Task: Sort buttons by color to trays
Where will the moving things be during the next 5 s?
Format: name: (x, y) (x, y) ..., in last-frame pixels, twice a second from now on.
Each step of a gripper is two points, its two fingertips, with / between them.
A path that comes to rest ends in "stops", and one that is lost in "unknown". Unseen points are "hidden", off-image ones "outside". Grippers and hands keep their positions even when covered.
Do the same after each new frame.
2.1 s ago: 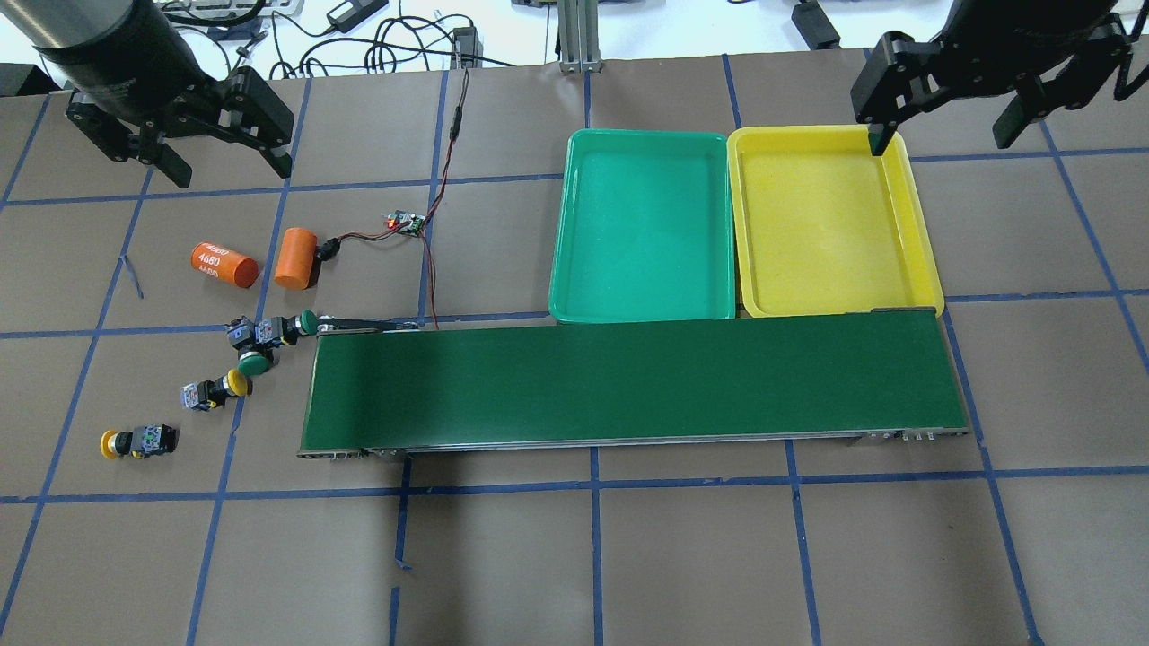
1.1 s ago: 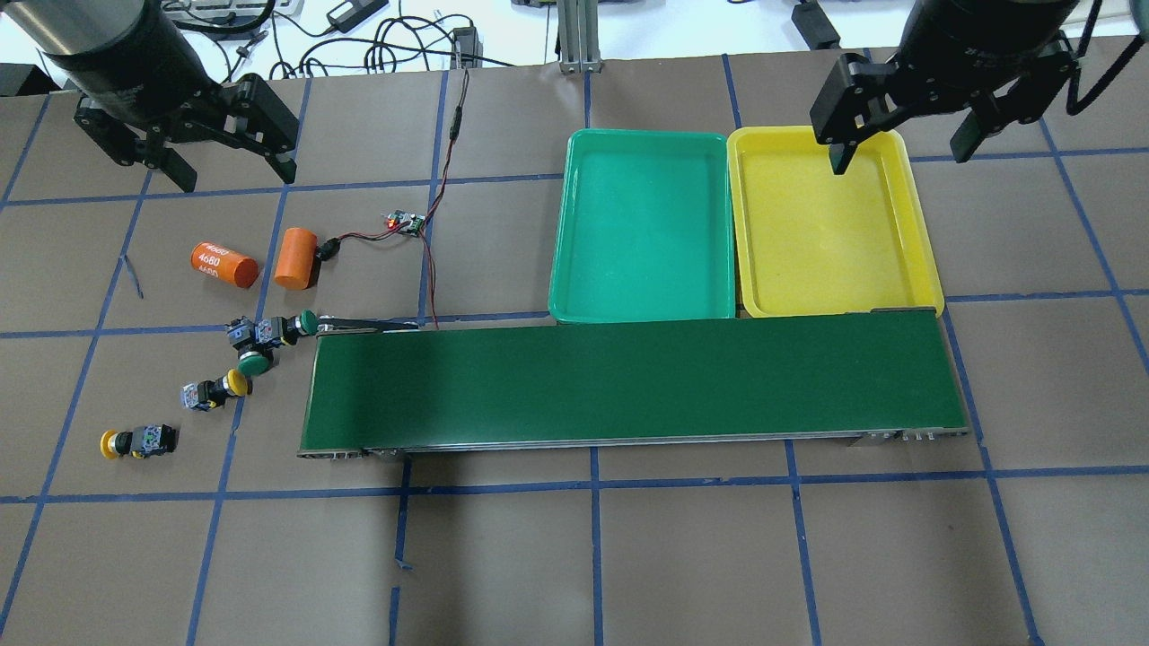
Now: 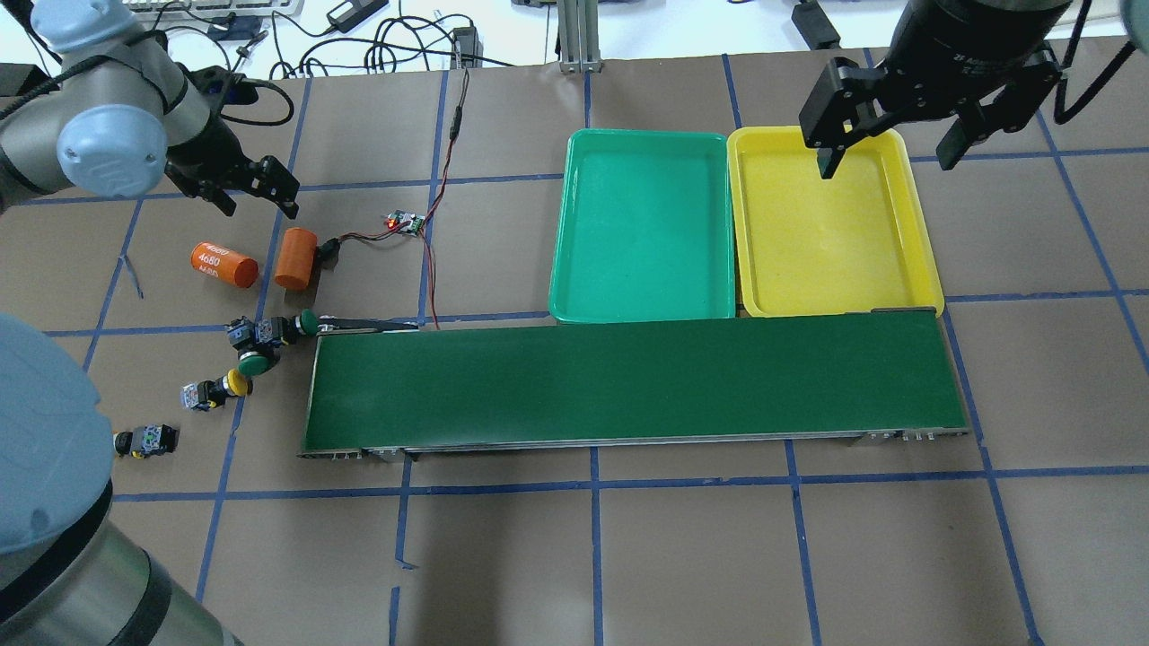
plain orange cylinder: (296, 258) (296, 258) (296, 258) (293, 236) (323, 279) (357, 333) (385, 375) (393, 388) (401, 392) (416, 387) (427, 386)
robot's left gripper: (247, 229)/(303, 231) (263, 257)/(315, 259) (280, 266)/(309, 268) (271, 243)/(302, 246) (338, 291)/(368, 305) (359, 367)/(379, 394) (360, 369)/(372, 401) (351, 351)/(370, 406) (297, 287)/(320, 346) (247, 269)/(264, 319) (264, 304)/(282, 349)

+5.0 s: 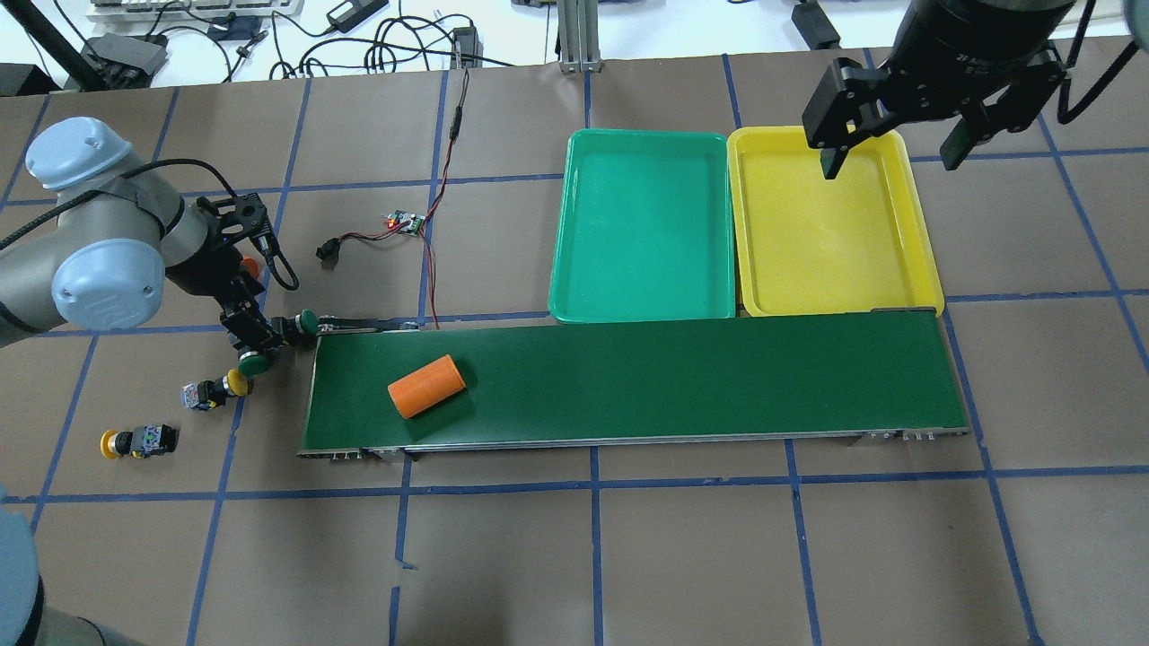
plain orange cylinder: (427, 386) (446, 386) (461, 386) (477, 384) (491, 384) (505, 384) (517, 382) (531, 382) (548, 382) (562, 381) (576, 380)
green push button: (287, 328) (287, 328) (284, 314) (268, 279) (315, 320) (369, 368) (392, 378) (405, 377) (422, 375) (436, 375) (451, 374)
robot's left gripper: (264, 304)/(282, 349) (276, 308)/(293, 349) (280, 308)/(291, 330) (264, 276)/(285, 292) (302, 300)/(332, 302) (362, 373)/(394, 368) (357, 366)/(411, 358) (260, 308)/(327, 295) (197, 331)/(257, 313) (207, 342)/(266, 325) (225, 344)/(264, 334)

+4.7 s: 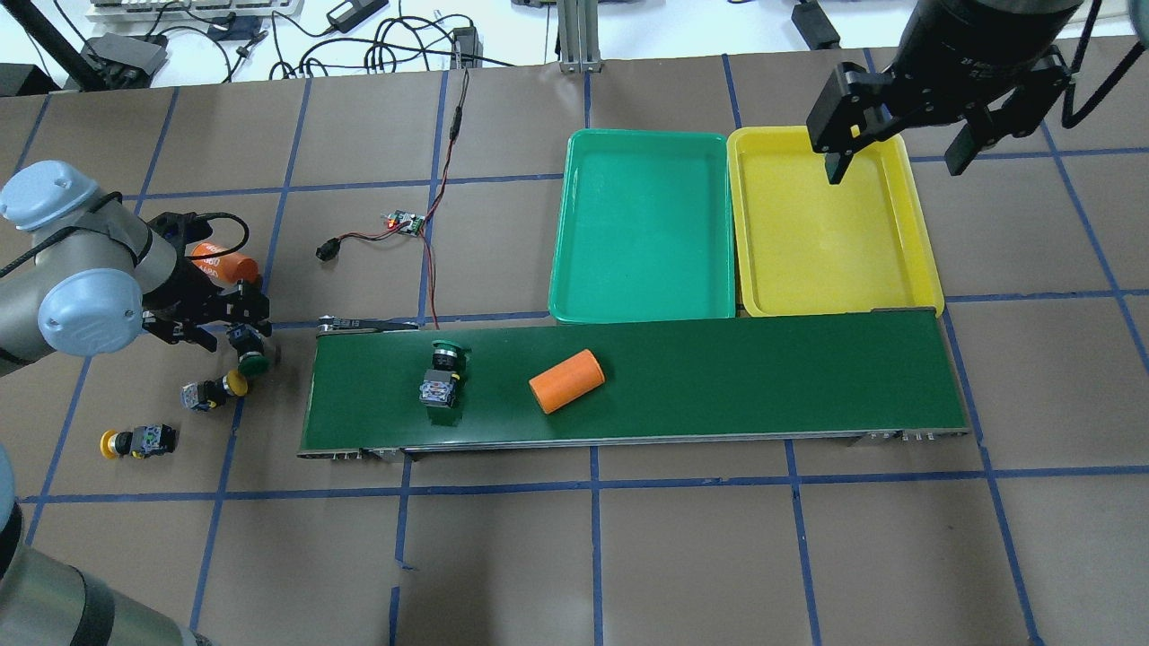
plain orange cylinder: (567, 380) (582, 380) (596, 380) (609, 379) (623, 378) (637, 377) (650, 375) (662, 375) (676, 374) (691, 373) (705, 372)
green push button: (443, 375) (456, 373) (470, 371) (483, 371) (496, 370) (510, 370) (524, 370) (537, 370) (551, 368) (564, 368) (578, 368)
green push button: (248, 346) (241, 339) (257, 310) (354, 354) (397, 372) (412, 368) (427, 368) (440, 368) (454, 367) (467, 366) (481, 366)
robot's left gripper: (215, 345)/(269, 329) (228, 335)/(252, 328) (246, 305)/(269, 300) (345, 344)/(369, 341) (382, 364)/(409, 362) (303, 300)/(375, 297) (175, 275)/(252, 263) (110, 310)/(181, 302) (151, 341)/(213, 332) (184, 378)/(240, 387) (184, 384)/(235, 402)
robot's right gripper: (835, 174)/(946, 167) (835, 174)/(945, 167) (834, 174)/(944, 168) (834, 174)/(944, 167) (833, 174)/(943, 168) (834, 175)/(944, 169) (842, 194)/(953, 187) (819, 242)/(922, 242) (790, 322)/(878, 323) (782, 349)/(866, 350) (775, 341)/(857, 343)

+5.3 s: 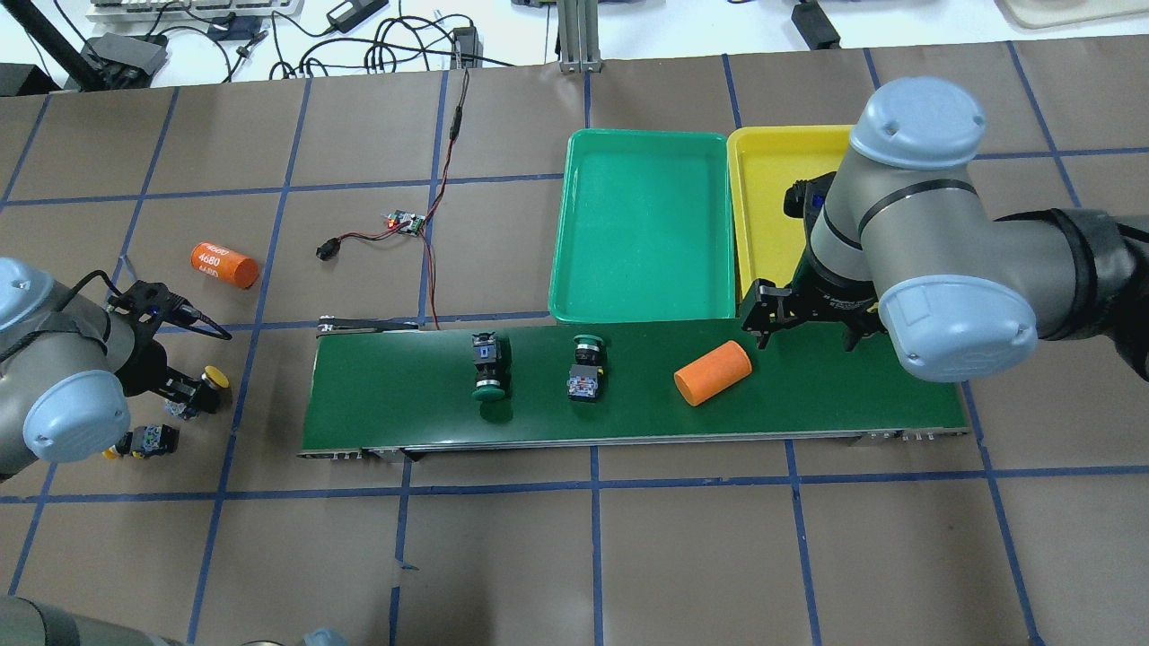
plain orange cylinder: (713, 371) (726, 372) (739, 373) (753, 373) (767, 372) (782, 372) (795, 370) (807, 369) (815, 364) (835, 362) (848, 362)
green push button: (585, 368) (598, 367) (612, 367) (625, 366) (640, 365) (655, 364) (668, 364) (681, 364) (693, 363) (712, 362) (725, 362)
green push button: (488, 366) (501, 365) (513, 365) (526, 364) (541, 363) (556, 363) (569, 362) (582, 362) (593, 362) (611, 361) (626, 361)
yellow push button: (196, 391) (223, 370) (250, 350) (281, 335) (338, 353) (396, 371) (415, 371) (428, 370) (439, 370) (457, 370) (470, 368)
robot's left gripper: (176, 389)/(219, 406) (175, 379)/(201, 389) (225, 348)/(257, 351) (291, 344)/(325, 342) (377, 367)/(410, 359) (373, 379)/(417, 368) (285, 361)/(356, 343) (148, 393)/(218, 388) (91, 438)/(158, 431) (92, 446)/(155, 440) (113, 441)/(170, 436)
robot's right gripper: (764, 340)/(843, 343) (742, 353)/(819, 355) (730, 363)/(807, 362) (729, 366)/(806, 365) (729, 369)/(805, 367) (729, 370)/(805, 368) (729, 368)/(805, 366) (726, 357)/(801, 356) (725, 360)/(799, 359) stops

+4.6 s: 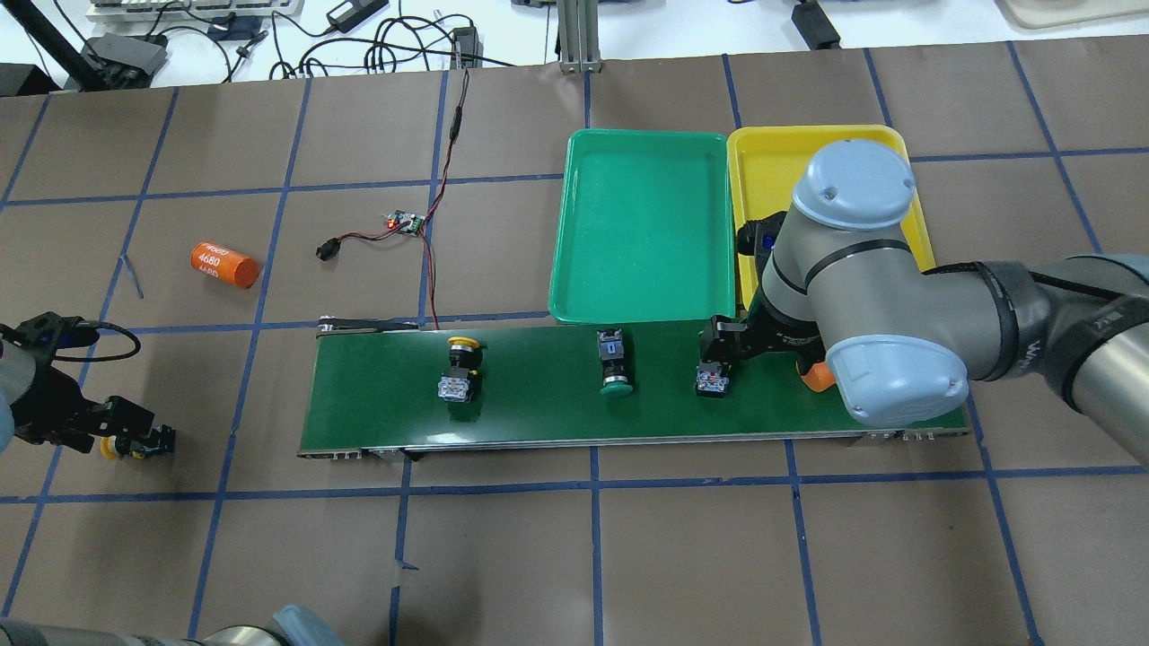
plain orange cylinder: (838, 362) (849, 362) hidden hidden hidden hidden hidden (921, 331) (926, 319) (936, 319) hidden
green push button: (715, 362) (727, 362) (741, 362) (756, 361) (770, 361) (769, 354) (741, 269) (710, 233) (680, 249) stops
green push button: (614, 361) (628, 361) (642, 360) (655, 359) (670, 359) (681, 359) (697, 358) (714, 357) (727, 355) (737, 355) (757, 354)
yellow push button: (460, 370) (472, 368) (485, 368) (499, 368) (515, 366) (525, 366) (541, 365) (558, 364) (573, 364) (580, 364) (597, 363)
yellow push button: (138, 441) (145, 440) (145, 440) (145, 440) (140, 438) (157, 406) (272, 372) (373, 364) (402, 382) (408, 382) (425, 381)
robot's left gripper: (94, 446)/(156, 440) (113, 440)/(170, 435) (104, 435)/(163, 431) (118, 442)/(175, 437) (115, 440)/(172, 433) (149, 396)/(204, 391) (252, 351)/(306, 351) (350, 361)/(404, 360) (364, 381)/(428, 377) (334, 343)/(401, 337) (208, 241)/(273, 251)
robot's right gripper: (724, 367)/(797, 366) (723, 368)/(797, 368) (724, 368)/(797, 367) (726, 373)/(798, 372) (731, 375)/(794, 375) (751, 358)/(783, 358) (732, 247)/(763, 246) (699, 224)/(728, 224) (691, 230)/(756, 230) (722, 302)/(793, 298) (730, 350)/(796, 345)

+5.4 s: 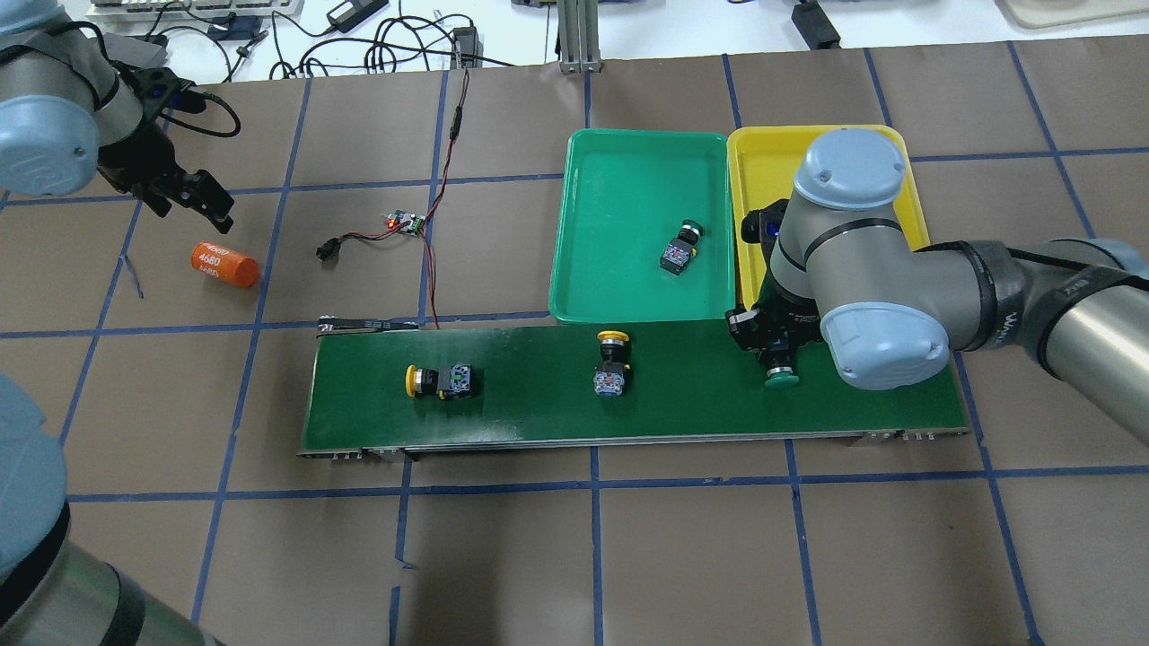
orange cylinder labeled 4680: (224, 264) (224, 264) (224, 264) (225, 265) (226, 266) (242, 273) (280, 285) (318, 298) (366, 337) (385, 364) (391, 373)
green push button: (776, 353) (750, 269) (720, 240) (706, 232) (700, 228) stops
yellow push button: (612, 362) (626, 362) (640, 361) (656, 361) (671, 361) (687, 360) (701, 360) (716, 359) (730, 359) (742, 358) (750, 357)
yellow push button: (440, 380) (456, 380) (470, 380) (485, 380) (500, 379) (514, 378) (529, 378) (543, 377) (558, 377) (572, 376) (582, 375)
robot's left gripper: (167, 213)/(225, 228) (186, 222)/(235, 238) (194, 229)/(238, 248) (197, 239)/(244, 254) (198, 243)/(245, 256) (209, 260)/(255, 271) (209, 256)/(257, 259) (264, 271)/(325, 265) (341, 336)/(405, 329) (362, 370)/(424, 364) (355, 353)/(423, 347)
robot's right gripper: (758, 352)/(788, 349) (742, 271)/(767, 269) (708, 204)/(731, 203) (706, 207)/(770, 202) (785, 250)/(858, 245) (785, 328)/(858, 325) (773, 337)/(846, 337) (768, 338)/(841, 340) (735, 341)/(810, 346) (708, 353)/(776, 357) (732, 369)/(779, 370)

